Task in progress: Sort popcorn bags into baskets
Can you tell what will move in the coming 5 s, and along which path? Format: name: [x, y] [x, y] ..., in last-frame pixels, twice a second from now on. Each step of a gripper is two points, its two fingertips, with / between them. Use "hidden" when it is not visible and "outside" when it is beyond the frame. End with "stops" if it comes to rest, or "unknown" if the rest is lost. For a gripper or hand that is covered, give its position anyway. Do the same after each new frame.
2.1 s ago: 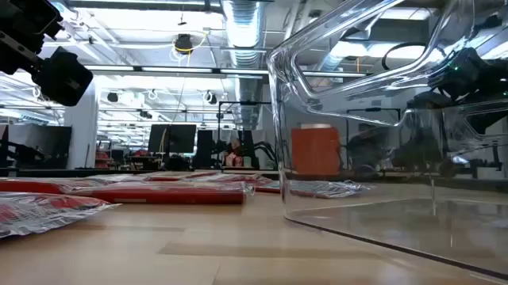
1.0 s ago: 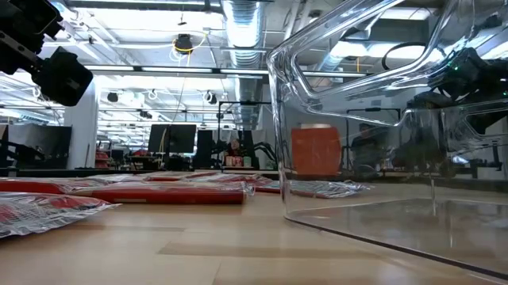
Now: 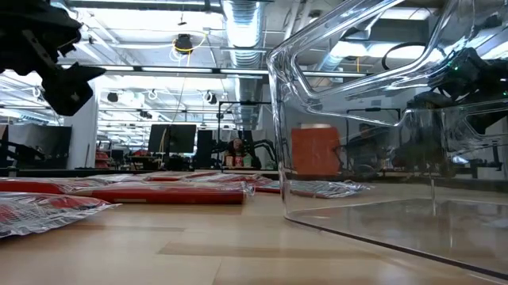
robot's left gripper: [102, 68]/[78, 27] [127, 36]/[119, 2] outside outside outside outside outside outside outside [100, 69]/[125, 63] [78, 158]/[111, 152]
robot's right gripper: [391, 164]/[392, 165] [391, 163]/[392, 166] [391, 165]/[392, 167] [391, 165]/[392, 166] [391, 165]/[392, 167] [391, 165]/[392, 167] [380, 140]/[380, 142] outside outside/[329, 3] [318, 57]/[323, 76] [310, 80]/[317, 98]

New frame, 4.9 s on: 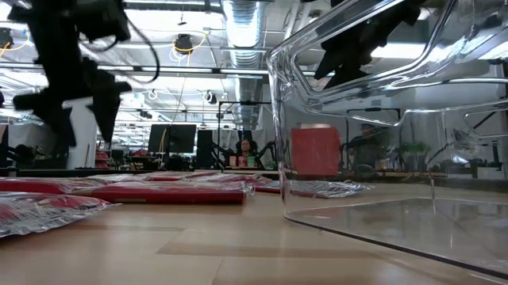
red wrapped popcorn bag: [123, 180] [131, 180] [138, 180] [144, 180] [144, 180] [144, 180] [140, 179] [126, 173] [135, 160] [167, 97] [187, 41]
red wrapped popcorn bag: [160, 192] [165, 193] [170, 194] [177, 195] [179, 195] stops
red wrapped popcorn bag: [311, 188] [312, 188] [313, 188] [320, 188] [322, 188] stops
robot's left gripper: [80, 148]/[111, 143] [87, 187]/[123, 172] [110, 194]/[131, 182] [129, 188]/[144, 176] [123, 193]/[151, 169] [123, 193]/[151, 169] [123, 193]/[150, 169] [135, 184]/[154, 162] [152, 166]/[153, 164] [186, 90]/[186, 89] [217, 3]/[217, 2]
robot's right gripper: [312, 80]/[319, 97] [305, 77]/[313, 94] [270, 101]/[280, 117] [209, 135]/[219, 145] [187, 172]/[187, 172] [180, 167]/[180, 167] [174, 189]/[175, 189] [170, 182]/[171, 182] [189, 154]/[189, 155] [252, 27]/[253, 29] outside

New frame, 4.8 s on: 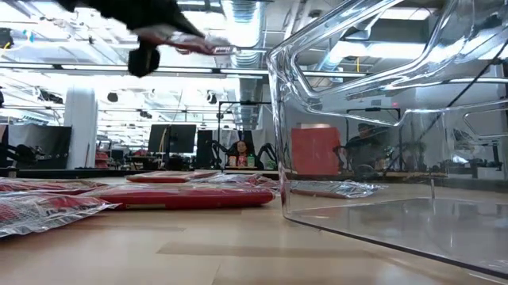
red wrapped popcorn bag: [187, 41] hidden hidden [429, 2] [419, 26] [420, 83] [450, 187] [456, 212] stops
robot's left gripper: [204, 37]/[204, 36] outside outside outside [418, 0]/outside [422, 22]/[428, 14] [408, 44]/outside [340, 14]/outside outside [160, 23]/outside [145, 90]/[144, 59]

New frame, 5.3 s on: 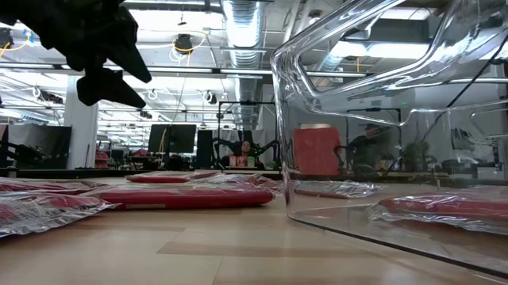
red wrapped popcorn bag: [172, 177] [172, 177] [172, 177] [172, 177] [172, 177] [172, 177] [172, 176] [172, 176] [172, 176] [178, 175] [188, 173]
robot's left gripper: [147, 102]/[150, 78] [156, 120]/[161, 98] [139, 155]/[150, 140] [143, 176]/[155, 164] [135, 192]/[148, 184] [144, 187]/[158, 175] [157, 176]/[172, 164] [159, 173]/[175, 165] [163, 169]/[179, 163] [165, 192]/[181, 188] [164, 196]/[175, 193]
robot's right gripper: outside outside/[253, 18] [226, 51]/[237, 64] [227, 50]/[239, 63] [228, 51]/[239, 63] [227, 50]/[238, 63] [226, 49]/[237, 61] [224, 42]/[235, 55] [229, 39]/[240, 52] stops

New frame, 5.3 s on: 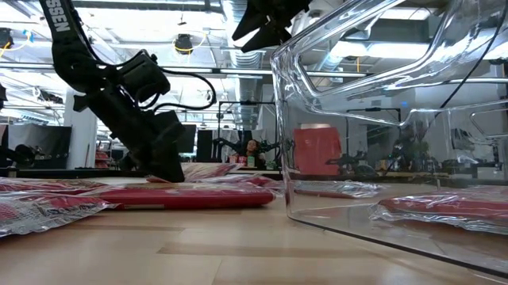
robot's left gripper: [167, 196]/[169, 196] [169, 196]/[169, 196] [175, 179]/[175, 179] [185, 141]/[185, 141] [188, 96]/[188, 96] [186, 74]/[186, 74] [158, 119]/[170, 107] [152, 156]/[167, 143] [153, 178]/[168, 167] [153, 165]/[167, 160] [169, 187]/[182, 174]
robot's right gripper: [230, 41]/[240, 53] [230, 35]/[236, 46] [235, 11]/[238, 20] outside outside outside [231, 86]/[242, 95] [216, 144]/[230, 152] [213, 163]/[226, 170] [209, 160]/[222, 167] [206, 162]/[219, 168]

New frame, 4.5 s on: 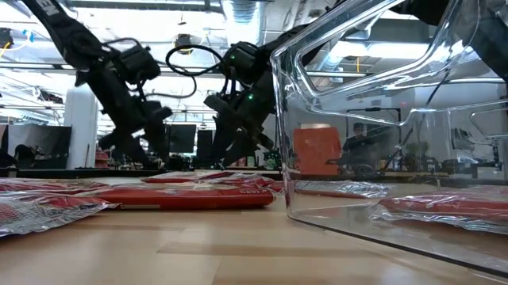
red wrapped popcorn bag: [187, 177] [194, 176] [200, 175] [210, 149] [178, 100] [188, 28] [259, 2] hidden hidden [491, 103] [469, 139]
robot's left gripper: [153, 165]/[167, 160] [169, 187]/[182, 174] [174, 185]/[175, 185] [189, 120]/[189, 120] [187, 52]/[187, 52] outside outside outside outside outside outside
robot's right gripper: [209, 160]/[222, 167] [206, 162]/[219, 168] [207, 149]/[217, 155] [240, 31]/[244, 38] outside outside outside outside outside outside outside

